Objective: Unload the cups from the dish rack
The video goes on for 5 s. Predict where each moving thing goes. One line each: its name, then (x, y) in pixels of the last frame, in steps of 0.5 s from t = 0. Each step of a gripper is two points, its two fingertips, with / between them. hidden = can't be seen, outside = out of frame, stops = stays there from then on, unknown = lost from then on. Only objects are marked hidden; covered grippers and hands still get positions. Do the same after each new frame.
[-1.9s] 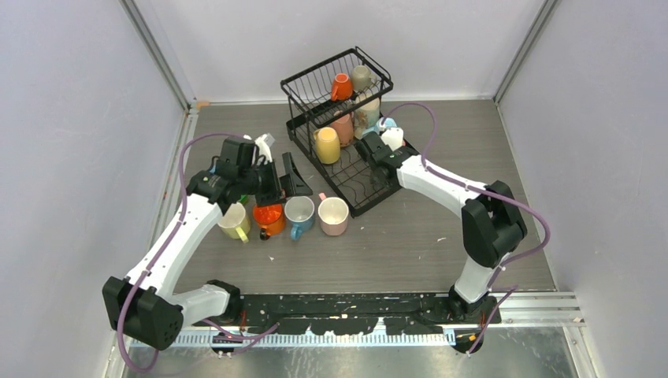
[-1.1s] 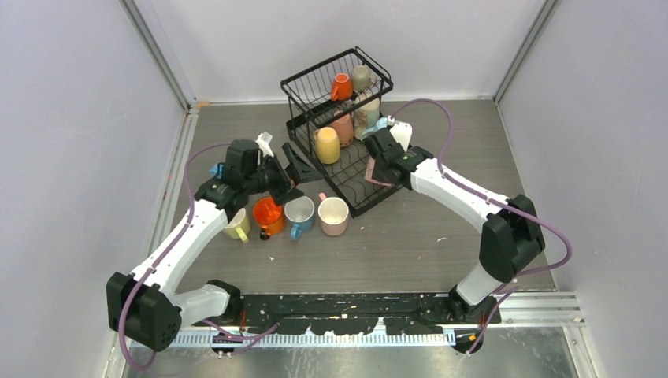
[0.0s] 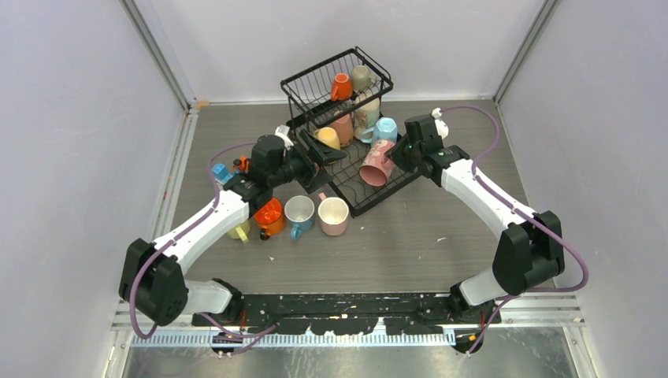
pink patterned mug: (378, 164) (373, 162) (372, 156) (371, 153) (368, 152) (365, 152) (368, 156) (362, 152) (343, 169) (311, 208) (284, 244)
robot's left gripper: (332, 177)/(344, 155) (333, 168)/(350, 160) (335, 166)/(352, 168) (346, 163)/(361, 168) (351, 156)/(362, 159) (351, 154)/(353, 154) (350, 160)/(352, 160) (345, 155)/(347, 155) (326, 169)/(328, 170) (290, 212)/(293, 212) (260, 255)/(263, 255)
robot's right gripper: (387, 154)/(391, 158) (383, 152)/(387, 156) (382, 145)/(387, 149) (382, 139)/(386, 144) (378, 139)/(382, 144) (376, 139)/(379, 145) (380, 126)/(394, 146) (394, 120)/(417, 141) (400, 122)/(425, 142) (396, 133)/(421, 151) (392, 136)/(418, 154)

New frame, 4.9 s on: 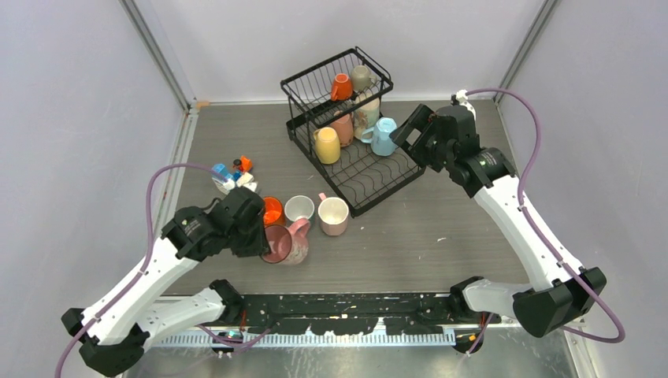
robot's left gripper: (265, 249)/(268, 249) (255, 264)/(258, 263) (259, 263)/(261, 262) (262, 266)/(265, 263) (259, 264)/(274, 253) (261, 239)/(292, 232) (286, 213)/(316, 213) (291, 212)/(319, 210) (297, 211)/(325, 207) (300, 209)/(327, 203) (301, 208)/(328, 201)
robot's right gripper: (393, 135)/(419, 153) (390, 140)/(415, 157) (388, 143)/(414, 160) (387, 144)/(412, 161) (386, 148)/(412, 165) (385, 153)/(413, 168) (386, 130)/(412, 142) (380, 123)/(405, 128) (378, 124)/(403, 125) (372, 126)/(395, 127) (376, 132)/(398, 133)

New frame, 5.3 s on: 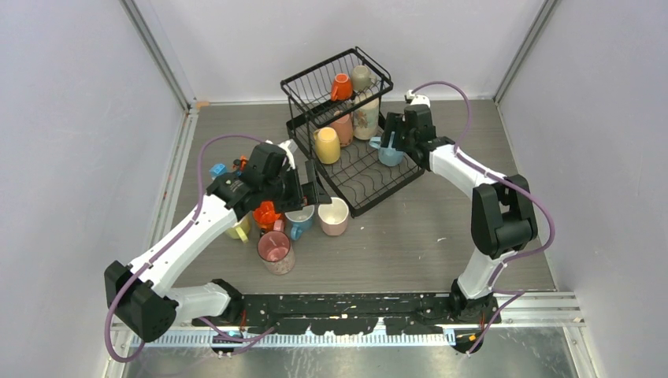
light blue mug: (389, 149) (388, 148) (388, 147) (388, 147) (390, 149) (394, 147) (390, 145) (374, 145) (355, 144) (343, 146) (340, 144)
robot's left gripper: (302, 207)/(330, 200) (302, 207)/(329, 200) (302, 207)/(329, 200) (301, 205)/(328, 199) (302, 205)/(329, 199) (303, 202)/(330, 195) (309, 192)/(334, 184) (323, 184)/(342, 171) (325, 175)/(339, 160) (334, 158)/(338, 150) (334, 151)/(337, 145)
robot's right gripper: (383, 139)/(405, 141) (378, 146)/(405, 149) (380, 144)/(407, 143) (377, 142)/(403, 140) (380, 141)/(404, 140) (385, 138)/(410, 141) (386, 134)/(410, 141) (367, 141)/(387, 154) (349, 132)/(364, 149) (338, 128)/(347, 148) (336, 128)/(343, 149)

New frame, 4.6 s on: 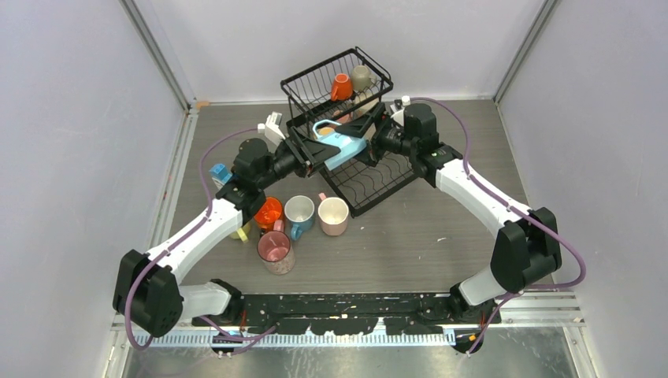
light blue mug: (341, 146) (339, 143) (337, 140) (334, 147) (319, 152) (310, 194) (308, 235) (307, 249) stops
robot's left gripper: (335, 156)/(339, 149) (333, 144)/(336, 139) (335, 138)/(336, 137) (333, 144)/(334, 142) (322, 151)/(324, 150) (314, 205)/(317, 204) (316, 243)/(318, 244) (316, 253)/(319, 254) (317, 258)/(320, 259) stops
robot's right gripper: (337, 131)/(345, 151) (334, 127)/(341, 148) (334, 125)/(339, 147) (331, 131)/(340, 154) (348, 137)/(362, 156) (365, 142)/(382, 160) (365, 149)/(384, 167) (360, 155)/(380, 172) (357, 159)/(377, 175) stops

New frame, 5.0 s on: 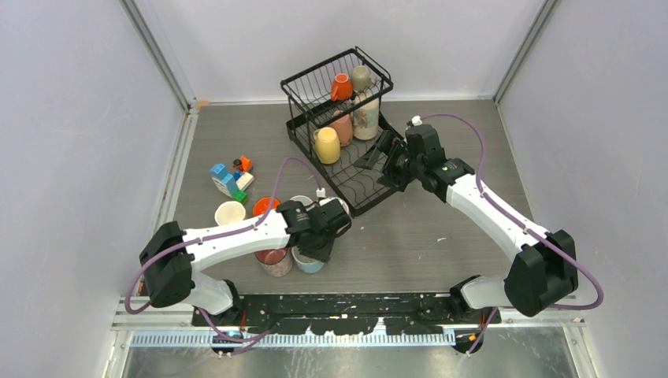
robot's left gripper: (316, 256)/(324, 258) (314, 248)/(329, 253) (317, 223)/(337, 230) (308, 174)/(336, 178) (305, 137)/(334, 139) (317, 148)/(344, 151) (327, 147)/(351, 156) (322, 139)/(346, 149) (324, 137)/(347, 148) (327, 138)/(350, 150) (334, 138)/(359, 149)
robot's right gripper: (356, 165)/(377, 180) (356, 164)/(377, 180) (357, 164)/(379, 179) (362, 162)/(385, 177) (365, 164)/(388, 178) (384, 155)/(405, 173) (395, 157)/(414, 176) stops

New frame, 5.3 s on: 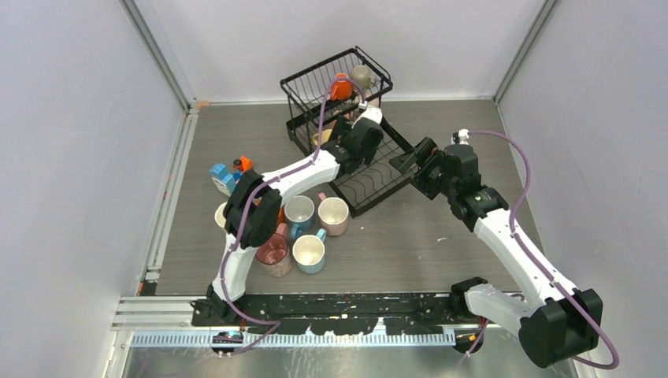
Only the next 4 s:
robot's left gripper: (335, 139)/(360, 149) (337, 139)/(362, 149) (339, 141)/(364, 150) (342, 143)/(368, 152) (335, 142)/(361, 152) (335, 139)/(361, 149) (337, 143)/(362, 152) (343, 145)/(369, 154) (349, 149)/(375, 158)

